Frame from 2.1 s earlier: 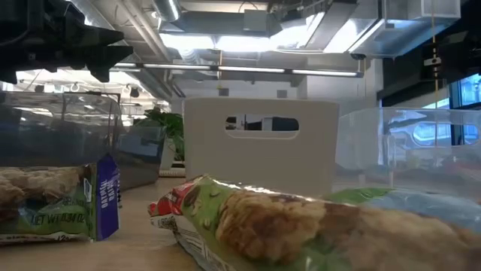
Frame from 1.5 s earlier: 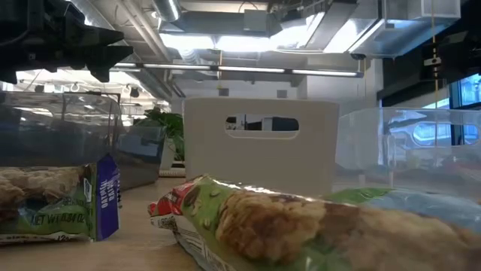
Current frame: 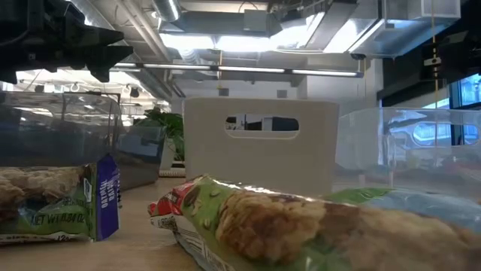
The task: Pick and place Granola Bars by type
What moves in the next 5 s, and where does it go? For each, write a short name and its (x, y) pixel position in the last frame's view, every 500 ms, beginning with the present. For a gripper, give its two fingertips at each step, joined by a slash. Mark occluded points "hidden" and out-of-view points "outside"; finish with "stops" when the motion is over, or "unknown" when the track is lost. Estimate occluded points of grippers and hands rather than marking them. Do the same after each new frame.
robot's left gripper: (133, 49)/(124, 38) (133, 49)/(124, 38) (133, 49)/(124, 38) (133, 49)/(123, 38) (133, 49)/(123, 38) (133, 45)/(124, 32) (124, 10)/outside (125, 13)/outside (127, 16)/outside (137, 58)/(143, 45) (97, 89)/(110, 83)
robot's right gripper: outside/(447, 48) outside/(447, 48) outside/(447, 48) outside/(447, 49) outside/(441, 45) (479, 31)/(437, 45) (451, 44)/(419, 53) stops

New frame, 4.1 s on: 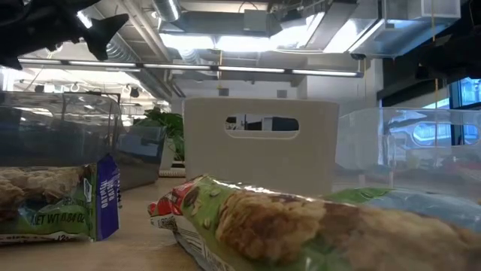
smoky transparent plastic bin: (60, 142) (60, 142) (60, 142) (60, 142) (60, 142) (60, 142) (60, 142) (60, 142) (60, 142) (65, 142) (71, 143)
robot's left gripper: (129, 16)/outside (132, 63)/(139, 51) (85, 93)/(99, 89) (56, 102)/(69, 100) (22, 104)/(33, 105) outside outside outside outside outside outside
robot's right gripper: (450, 45)/(418, 53) (450, 45)/(418, 53) (450, 45)/(419, 54) (450, 45)/(419, 54) (450, 42)/(418, 53) (450, 40)/(418, 52) (449, 32)/(418, 45) (449, 27)/(418, 41) (449, 22)/(418, 38) (449, 22)/(418, 38) (443, 25)/(414, 40)

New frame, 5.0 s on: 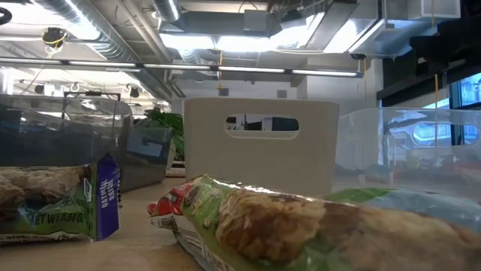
dark-wrapped granola bar: hidden hidden hidden hidden hidden (98, 123) (90, 136) (84, 146) hidden hidden hidden
robot's left gripper: outside outside outside (15, 90)/(23, 90) (89, 81)/(97, 77) (73, 119)/(80, 117) (73, 125)/(80, 124) (72, 125)/(81, 124) (99, 88)/(109, 80) (138, 58)/(141, 55) (143, 42)/(147, 41)
robot's right gripper: (443, 25)/(414, 40) (438, 28)/(411, 42) (438, 28)/(411, 42) (438, 28)/(411, 42) (433, 31)/(408, 44) (433, 31)/(408, 44) (433, 31)/(408, 44) (433, 31)/(408, 44) (433, 23)/(408, 37) (405, 38)/(393, 55) (396, 63)/(401, 78)

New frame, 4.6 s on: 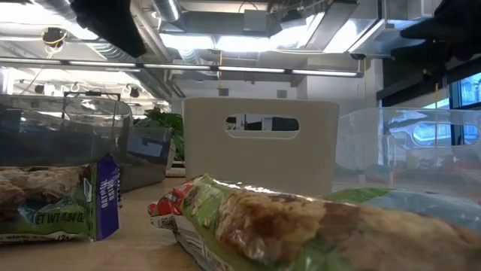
robot's left gripper: (140, 56)/(145, 54) (141, 39)/(145, 37) (161, 23)/(162, 16) (158, 47)/(159, 36) (149, 77)/(150, 69) stops
robot's right gripper: (402, 34)/(392, 52) (403, 71)/(412, 84) (397, 80)/(406, 87) (435, 126)/(449, 130) (474, 153)/outside outside outside outside outside outside outside

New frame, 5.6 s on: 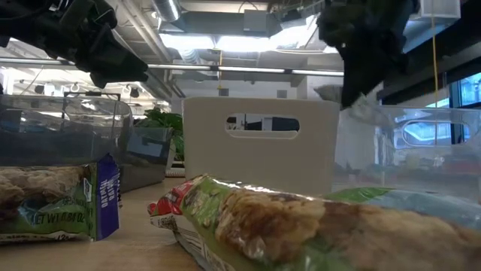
green and white granola bar: (356, 107) (377, 154) (386, 158) (385, 176) stops
robot's left gripper: (149, 78)/(148, 69) (148, 78)/(148, 69) (148, 78)/(148, 69) (148, 78)/(148, 69) (148, 79)/(147, 71) (149, 78)/(148, 69) (154, 62)/(156, 54) stops
robot's right gripper: (347, 105)/(350, 107) (367, 152)/(370, 152) (371, 155)/(374, 155) (377, 151)/(381, 150) (444, 83)/(448, 82) outside outside outside outside outside outside

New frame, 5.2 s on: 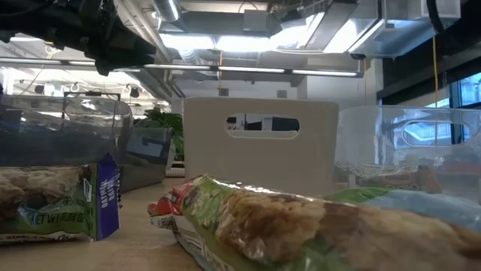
green and red granola bar: hidden hidden (306, 48) (262, 95) (254, 135) hidden hidden hidden hidden hidden hidden
robot's left gripper: (155, 60)/(156, 51) (155, 60)/(156, 52) (155, 60)/(156, 51) (155, 61)/(156, 53) (155, 62)/(156, 53) (155, 62)/(156, 54) (155, 61)/(156, 53) (155, 60)/(156, 51) (152, 45)/(145, 29) (157, 39)/(148, 19) (170, 32)/(157, 8)
robot's right gripper: outside (414, 41)/(420, 47) (282, 29)/(288, 37) (243, 95)/(250, 99) (243, 131)/(250, 133) (280, 72)/(287, 81) (424, 53)/(422, 63) (460, 40)/(456, 47) (472, 124)/(478, 121) (465, 139)/(470, 136) (443, 111)/(446, 115)

